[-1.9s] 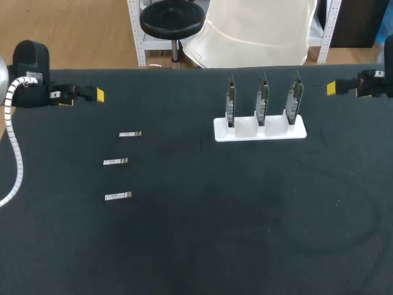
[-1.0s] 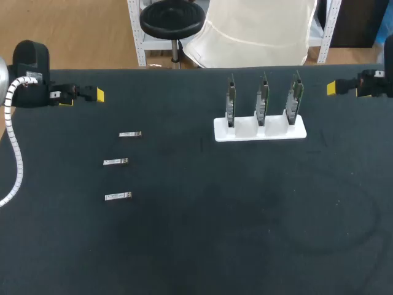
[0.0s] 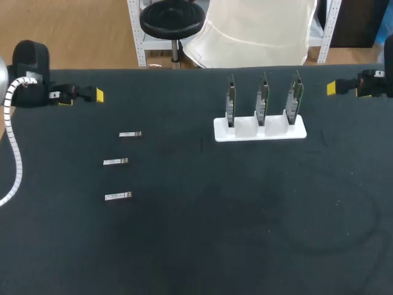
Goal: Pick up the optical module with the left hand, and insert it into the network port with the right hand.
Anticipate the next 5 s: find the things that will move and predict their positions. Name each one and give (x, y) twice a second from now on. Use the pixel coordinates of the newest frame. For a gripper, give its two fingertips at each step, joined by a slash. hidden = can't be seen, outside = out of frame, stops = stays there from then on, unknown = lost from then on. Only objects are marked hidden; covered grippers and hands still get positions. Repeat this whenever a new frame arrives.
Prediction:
silver optical module: (130, 134) (130, 134) (130, 134) (130, 134) (130, 134) (130, 134) (130, 134) (130, 134) (134, 122) (144, 74) (160, 36)
robot's left gripper: (72, 101)/(100, 98) (69, 93)/(94, 104) (84, 99)/(97, 122) (105, 111)/(108, 137) (115, 119)/(116, 143) (120, 125)/(121, 150) (123, 127)/(123, 151) (123, 131)/(123, 147) (127, 127)/(128, 130) (139, 82)/(141, 84) (155, 45)/(157, 47)

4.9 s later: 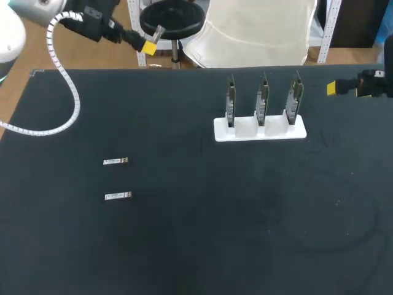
silver optical module: (156, 37) (176, 31) (200, 31) (221, 44) (233, 51) (235, 56) (233, 60) stops
robot's left gripper: (151, 48)/(153, 50) (174, 41)/(175, 43) (201, 42)/(201, 45) (224, 49)/(224, 53) (236, 57)/(236, 61) (233, 62)/(234, 65) (232, 66)/(233, 69) (233, 69)/(234, 72) stops
robot's right gripper: (330, 91)/(357, 93) (330, 91)/(357, 93) (330, 91)/(357, 93) (330, 91)/(357, 93) (330, 91)/(357, 93) (330, 91)/(357, 93) (330, 91)/(357, 93) (330, 91)/(357, 93) (329, 81)/(355, 79) (309, 54)/(330, 41) (281, 65)/(286, 45)

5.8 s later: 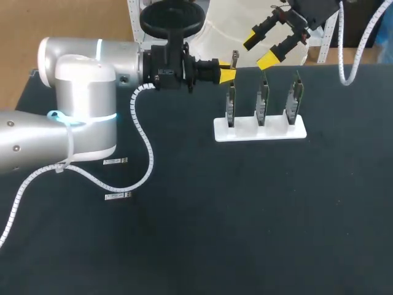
robot's left gripper: (233, 70)/(234, 73) (233, 70)/(234, 73) (233, 70)/(234, 73) (233, 70)/(234, 73) (233, 70)/(234, 73) (233, 70)/(234, 73) (233, 70)/(234, 73) (233, 70)/(234, 73) (233, 70)/(234, 73) (233, 68)/(234, 75) (229, 65)/(235, 88)
robot's right gripper: (258, 65)/(245, 48) (252, 60)/(238, 47) (249, 62)/(236, 49) (244, 66)/(233, 52) (240, 68)/(232, 52) (237, 68)/(233, 49) (235, 70)/(233, 49) (235, 67)/(233, 48) (234, 59)/(233, 55) stops

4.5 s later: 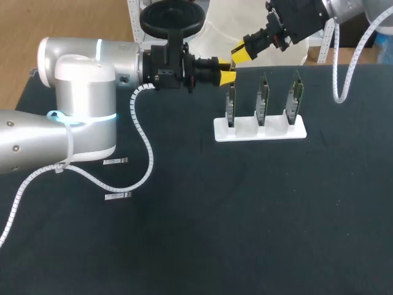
silver optical module: (233, 63) (234, 64) (235, 65) (235, 66) (237, 67) (239, 68) (239, 69) (235, 71) (232, 71) stops
robot's left gripper: (233, 68)/(234, 75) (229, 65)/(235, 88) (218, 77)/(223, 99) (217, 79)/(223, 101) (218, 78)/(224, 100) stops
robot's right gripper: (234, 58)/(233, 55) (234, 58)/(233, 55) (235, 59)/(234, 56) (236, 59)/(236, 55) (238, 59)/(238, 56) (239, 60)/(238, 56) (241, 62)/(240, 58) (235, 65)/(234, 62) stops

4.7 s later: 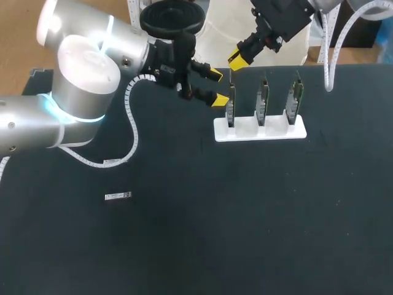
silver optical module: (231, 72) (233, 74) (232, 75) (232, 75) (232, 74) (232, 75) (232, 74) (232, 77) (232, 81) (232, 85) (232, 87)
robot's right gripper: (231, 66)/(230, 63) (234, 68)/(233, 65) (233, 70)/(232, 67) (232, 66)/(231, 62) (232, 68)/(231, 65) (232, 69)/(231, 66) (232, 68)/(231, 65) (231, 70)/(231, 66) (231, 72)/(231, 69) (234, 75)/(231, 60) (251, 72)/(243, 53)

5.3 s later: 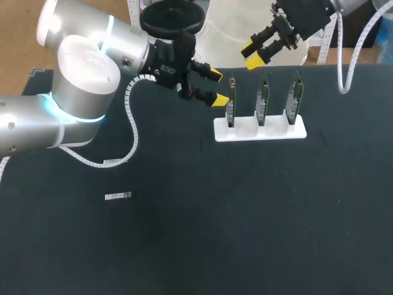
robot's right gripper: (247, 65)/(243, 55) (235, 67)/(235, 67) (232, 72)/(232, 72) (230, 73)/(230, 73) (229, 75)/(229, 75) (230, 78)/(229, 78) (230, 79)/(230, 79) (230, 80)/(230, 79) (231, 80)/(231, 80) (231, 80)/(231, 80) (227, 79)/(227, 79)

